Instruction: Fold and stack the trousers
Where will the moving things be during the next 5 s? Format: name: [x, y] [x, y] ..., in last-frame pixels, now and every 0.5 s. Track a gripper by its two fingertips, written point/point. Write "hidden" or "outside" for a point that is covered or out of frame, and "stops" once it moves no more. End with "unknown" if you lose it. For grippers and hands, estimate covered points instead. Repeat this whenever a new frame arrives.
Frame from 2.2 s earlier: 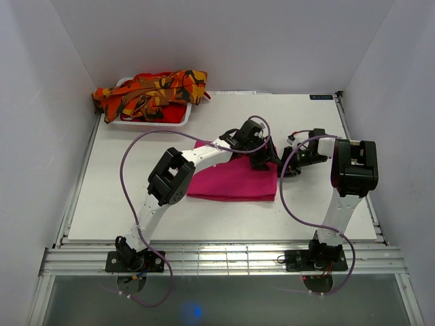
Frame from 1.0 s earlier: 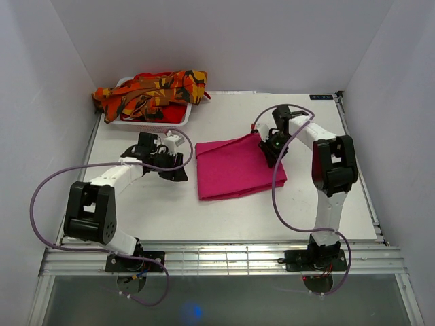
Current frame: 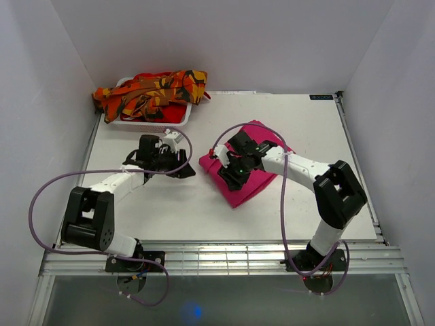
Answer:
robot's left gripper: [187, 170]/[195, 173] [199, 180]/[206, 182] [204, 172]/[211, 173] [209, 171]/[209, 171] [198, 159]/[198, 159] [197, 151]/[197, 151] [180, 137]/[188, 140] [192, 165]/[195, 172] [202, 158]/[204, 167] [205, 164]/[207, 174] [202, 164]/[203, 164]
robot's right gripper: [230, 189]/[234, 181] [225, 200]/[231, 191] [226, 200]/[232, 192] [229, 194]/[230, 194] [230, 195]/[230, 194] [229, 195]/[229, 195] [229, 202]/[229, 201] [230, 202]/[230, 202] [230, 203]/[230, 203] [230, 203]/[230, 203] [228, 200]/[228, 200]

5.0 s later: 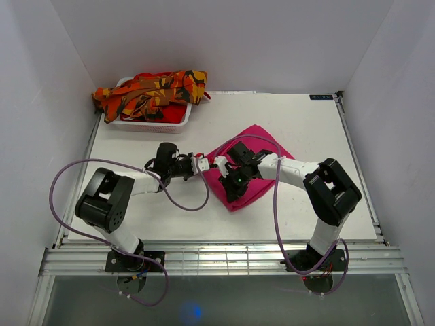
robot's left gripper: [203, 165]/[204, 167] [197, 151]/[197, 152] [173, 144]/[180, 154] [182, 160]/[188, 170] [189, 155]/[194, 162] [193, 162]/[196, 169] [196, 157]/[196, 157] [184, 148]/[187, 157] [197, 134]/[204, 146] [214, 161]/[223, 161] [199, 143]/[213, 145]
robot's right gripper: [228, 201]/[229, 201] [225, 197]/[226, 196] [228, 202]/[229, 201] [231, 193]/[231, 193] [234, 183]/[234, 183] [235, 179]/[235, 179] [236, 182]/[236, 182] [226, 194]/[231, 190] [255, 147]/[263, 145] [268, 174]/[276, 174] [256, 161]/[273, 152]

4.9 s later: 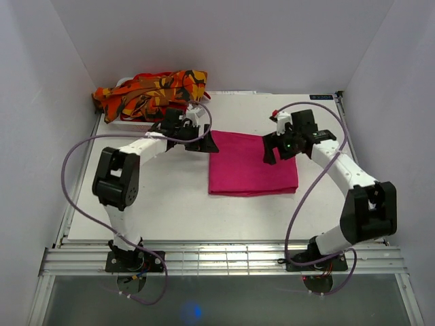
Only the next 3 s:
folded pink trousers: [252, 164] [252, 164] [274, 140] [297, 119] [301, 112] [304, 109] [304, 109]
robot's left gripper: [205, 149]/[218, 150] [161, 126]/[181, 123] [158, 141]/[178, 139] [160, 145]/[179, 144] [159, 148]/[179, 147] [160, 151]/[180, 149] [163, 143]/[182, 142]
robot's right gripper: [264, 160]/[281, 153] [244, 182]/[261, 174] [265, 152]/[283, 148] [293, 132]/[310, 126] [296, 127]/[312, 118] [299, 124]/[314, 114] [302, 119]/[318, 110]

